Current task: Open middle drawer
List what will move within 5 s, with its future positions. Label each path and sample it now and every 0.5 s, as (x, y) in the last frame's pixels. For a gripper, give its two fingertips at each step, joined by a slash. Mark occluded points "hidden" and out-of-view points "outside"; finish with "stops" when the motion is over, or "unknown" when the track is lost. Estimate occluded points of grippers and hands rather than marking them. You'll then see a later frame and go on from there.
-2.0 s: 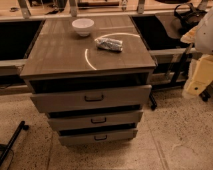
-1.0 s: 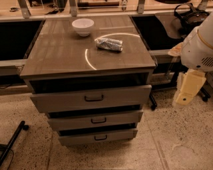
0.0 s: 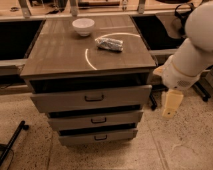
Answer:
robot gripper: (154, 72)/(166, 118) (145, 84)/(156, 127) (140, 90)/(150, 133) (135, 95)/(146, 137) (129, 101)/(140, 143) (123, 107)/(134, 147) (117, 112)/(128, 148) (118, 111)/(129, 146) (120, 111)/(129, 143) (121, 109)/(128, 141) (121, 109)/(127, 139)

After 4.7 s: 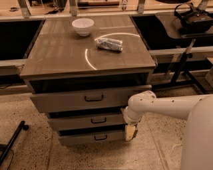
gray drawer with black handle: (96, 118) (96, 118) (96, 118) (96, 120) (96, 123) (96, 125) stops
robot gripper: (121, 109)/(128, 140) (122, 109)/(127, 138) (122, 110)/(126, 136) (123, 114)/(126, 134) (123, 119)/(125, 132) (124, 121)/(125, 130) (124, 121)/(125, 129) (123, 118)/(125, 130) (122, 114)/(127, 137) (122, 113)/(128, 142) (122, 119)/(127, 141)

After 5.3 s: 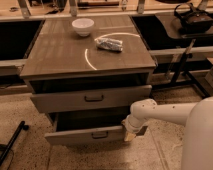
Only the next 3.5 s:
gray drawer with black handle: (96, 126) (96, 130) (97, 133) stops
robot gripper: (122, 122)/(126, 140) (123, 130)/(127, 144) (125, 137)/(128, 148) (125, 137)/(129, 148) (127, 131)/(133, 148) (132, 121)/(141, 147) (140, 107)/(155, 143) (146, 100)/(163, 138)

